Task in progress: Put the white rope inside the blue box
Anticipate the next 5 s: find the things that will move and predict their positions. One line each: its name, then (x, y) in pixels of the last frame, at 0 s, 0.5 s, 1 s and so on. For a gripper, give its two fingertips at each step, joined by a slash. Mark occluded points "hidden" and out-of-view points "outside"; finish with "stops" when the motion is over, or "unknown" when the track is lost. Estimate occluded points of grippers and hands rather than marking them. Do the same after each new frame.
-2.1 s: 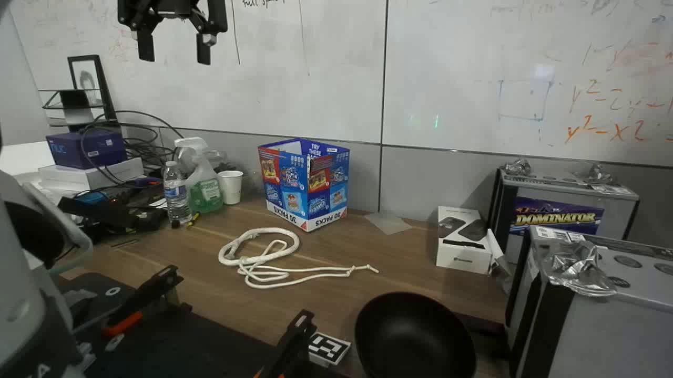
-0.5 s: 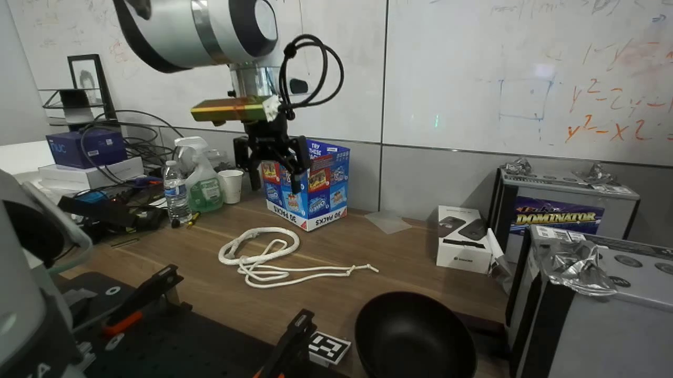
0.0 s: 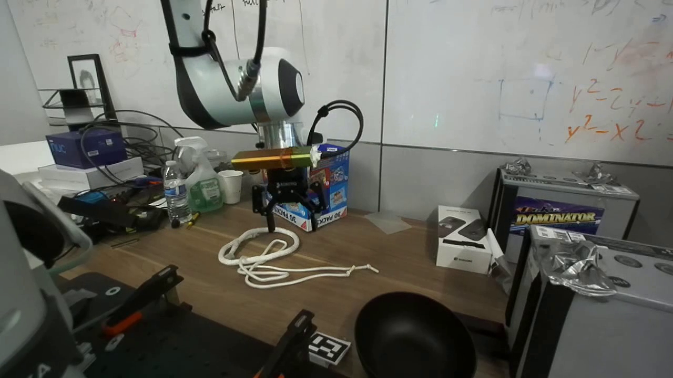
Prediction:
gripper: (313, 228)/(274, 230) (304, 232)/(267, 238) (284, 235)/(251, 245) (279, 249)/(246, 261) (282, 255)/(250, 268) (280, 260)/(247, 273) (275, 263)/(241, 276) (278, 264)/(244, 277) (279, 266)/(246, 280) (279, 265)/(246, 279) (272, 269)/(256, 276)

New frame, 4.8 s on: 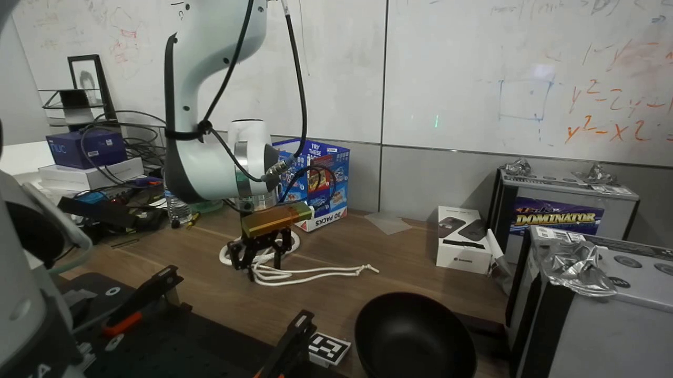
white rope: (281, 258) (281, 256) (279, 254) (281, 222) (293, 184) (312, 167) (304, 149) (307, 161) (309, 170) (310, 175) (310, 179)
gripper: (276, 267)/(252, 278) (267, 271)/(262, 273) (260, 262)/(255, 263) (284, 192)/(279, 191) (303, 125)/(298, 124) (307, 77)/(303, 77) (312, 60)/(308, 61) (320, 73)/(316, 73) (324, 99)/(321, 99) (322, 110)/(319, 110) (326, 114)/(311, 115)

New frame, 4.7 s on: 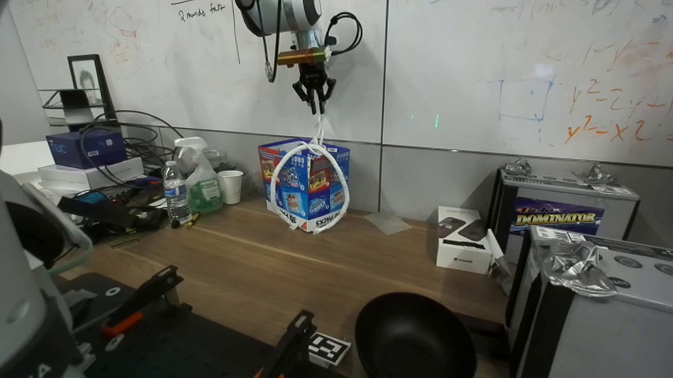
gripper: (323, 113)/(316, 114) (329, 112)/(307, 114) (332, 100)/(305, 104) (324, 104)/(303, 107) (321, 128)/(310, 128) (317, 141)/(314, 139) (313, 143)/(312, 141) (313, 148)/(313, 144) (314, 153)/(315, 148) stops

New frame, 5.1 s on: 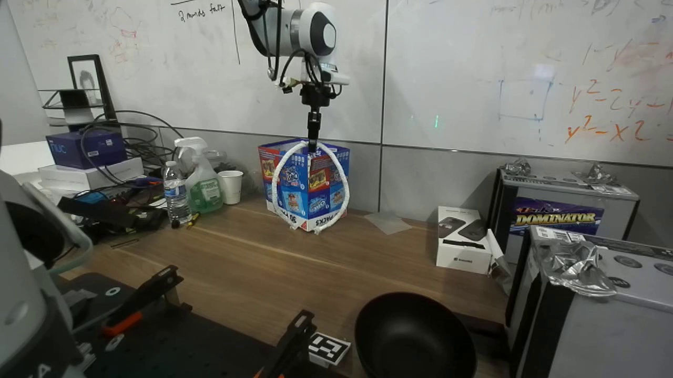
white rope: (310, 183) (309, 159) (309, 152) (311, 176) stops
gripper: (313, 152)/(313, 151) (307, 125)/(307, 124) (310, 88)/(309, 87) (311, 60)/(311, 59) (307, 59)/(307, 59) (299, 90)/(299, 90) (310, 122)/(309, 122) (317, 131)/(316, 130) (316, 136)/(314, 134) (317, 143)/(308, 138) (318, 151)/(307, 146)

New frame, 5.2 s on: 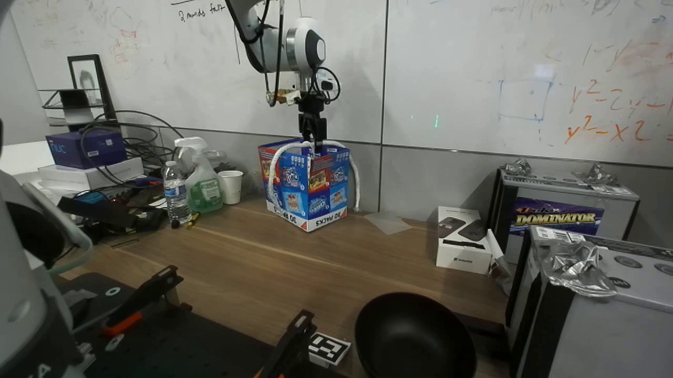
white rope: (311, 174) (311, 174) (310, 171) (302, 150) (299, 120) (306, 89) (307, 94) (305, 109) (304, 120) hidden hidden
gripper: (319, 152)/(308, 148) (317, 152)/(313, 150) (316, 150)/(315, 149) (310, 125)/(308, 124) (299, 80)/(298, 80) (303, 38)/(301, 38) (303, 46)/(302, 46) (303, 66)/(302, 66) (303, 78)/(302, 78) (302, 81)/(297, 79) (297, 73)/(284, 78)

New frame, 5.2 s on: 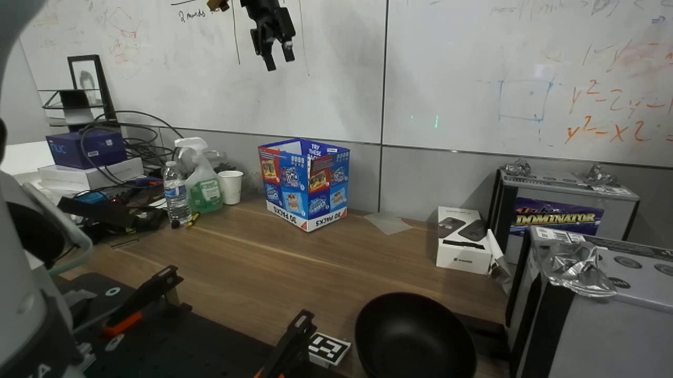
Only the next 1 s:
gripper: (291, 60)/(273, 69) (265, 34)/(232, 47) (241, 16)/(195, 34)

